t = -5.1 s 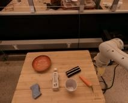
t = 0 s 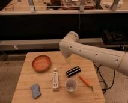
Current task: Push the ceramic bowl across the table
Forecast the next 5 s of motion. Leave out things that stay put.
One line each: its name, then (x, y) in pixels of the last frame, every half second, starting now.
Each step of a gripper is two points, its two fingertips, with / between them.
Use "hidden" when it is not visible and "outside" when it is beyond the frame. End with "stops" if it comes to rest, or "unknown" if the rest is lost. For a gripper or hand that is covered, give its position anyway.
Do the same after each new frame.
robot's right gripper: (69, 62)/(62, 49) (65, 61)/(58, 49) (62, 60)/(55, 48) (59, 59)/(51, 47) (56, 59)/(49, 47) (55, 59)/(47, 48) (54, 59)/(46, 49) (53, 58)/(47, 51) (50, 57)/(48, 54) (49, 57)/(47, 54) (48, 58)/(45, 55)

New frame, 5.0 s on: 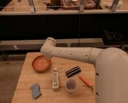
robot's right gripper: (48, 58)/(45, 55) (48, 59)/(45, 56) (47, 59)/(44, 56) (46, 59)/(43, 57) (45, 59)/(42, 57) (45, 59)/(42, 57) (45, 59)/(42, 57) (45, 59)/(42, 57) (44, 61)/(41, 59) (46, 62)/(40, 59) (46, 63)/(40, 59)

